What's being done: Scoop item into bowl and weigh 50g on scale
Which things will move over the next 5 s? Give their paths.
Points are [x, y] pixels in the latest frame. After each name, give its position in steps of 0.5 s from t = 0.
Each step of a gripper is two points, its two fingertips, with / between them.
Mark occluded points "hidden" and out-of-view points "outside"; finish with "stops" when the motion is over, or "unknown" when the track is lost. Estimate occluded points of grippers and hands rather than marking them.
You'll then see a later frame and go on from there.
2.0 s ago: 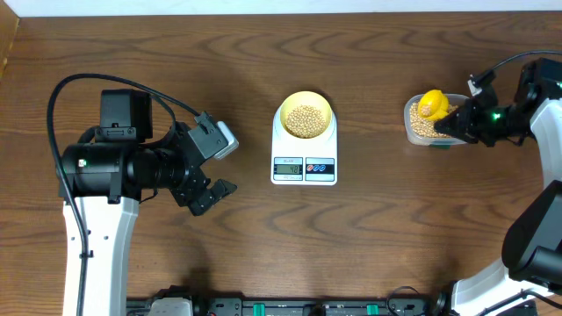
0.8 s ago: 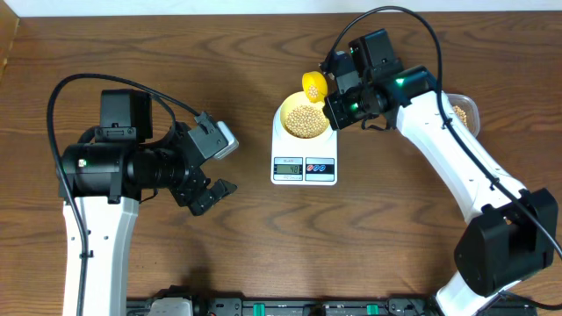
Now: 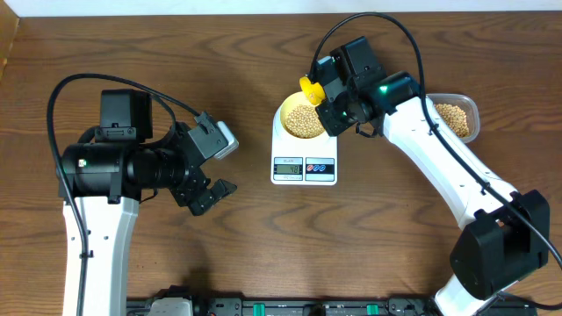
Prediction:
yellow measuring scoop: [317, 94] [312, 96] [315, 93] [327, 89] [406, 89] hidden hidden [388, 113] [367, 148] [369, 156] [372, 164]
robot's right gripper: [325, 113]/[325, 113] [320, 115]/[320, 115] [323, 113]/[323, 113] [333, 107]/[333, 107] [410, 111]/[410, 111] [472, 123]/[472, 123] [447, 103]/[447, 103] [376, 137]/[376, 137] [357, 172]/[357, 172] [354, 192]/[354, 192] [349, 190]/[363, 197]

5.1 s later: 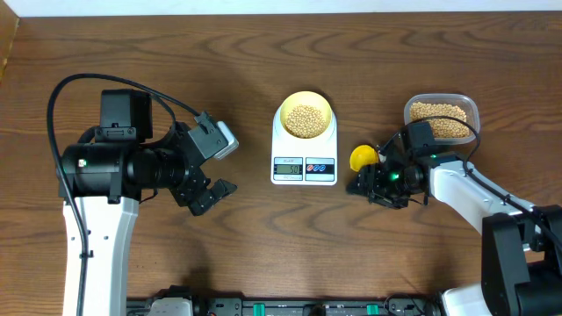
robot's right gripper: [347, 189]/[368, 198] [355, 176]/[389, 189] [388, 166]/[426, 179] [398, 157]/[439, 164] [400, 157]/[440, 165] [399, 165]/[440, 173] [406, 170]/[451, 172] [416, 192]/[463, 191] [409, 187]/[457, 179] [412, 177]/[460, 172] [413, 178]/[463, 174]

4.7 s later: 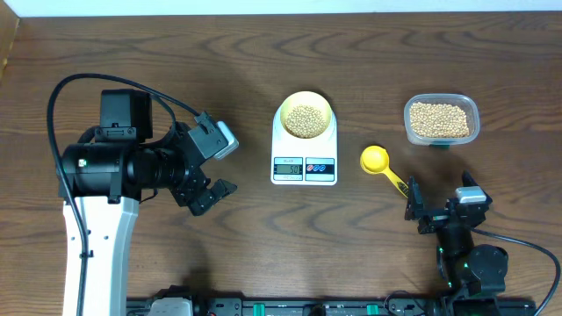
robot's left gripper: [207, 149]/[233, 189] [207, 149]/[233, 189] [207, 149]/[233, 189] [207, 149]/[233, 189] [207, 150]/[233, 190] [199, 188]/[229, 233] [187, 243]/[229, 288] [188, 267]/[232, 310] [177, 293]/outside [148, 269]/[209, 289] [160, 173]/[211, 181]

